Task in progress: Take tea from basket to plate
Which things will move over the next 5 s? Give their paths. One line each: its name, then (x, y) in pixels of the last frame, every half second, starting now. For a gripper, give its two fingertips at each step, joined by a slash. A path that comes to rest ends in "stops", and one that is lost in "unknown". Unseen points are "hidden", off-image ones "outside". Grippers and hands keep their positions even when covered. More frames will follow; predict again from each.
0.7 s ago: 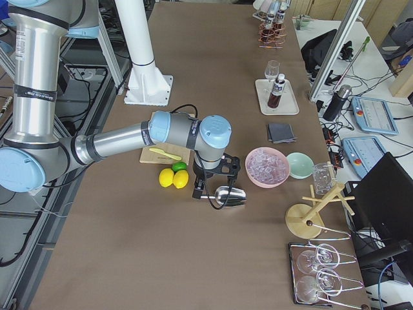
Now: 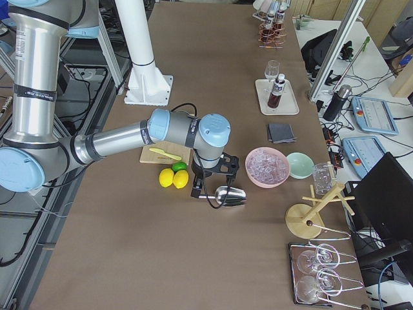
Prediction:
robot's right gripper: (201, 173)/(195, 194) (201, 173)/(195, 194) (201, 173)/(195, 195) (201, 174)/(195, 195) (201, 174)/(195, 195) (201, 174)/(195, 195) (200, 174)/(195, 196) (202, 177)/(197, 199) (203, 179)/(198, 200) (203, 180)/(199, 202) (208, 187)/(205, 210)

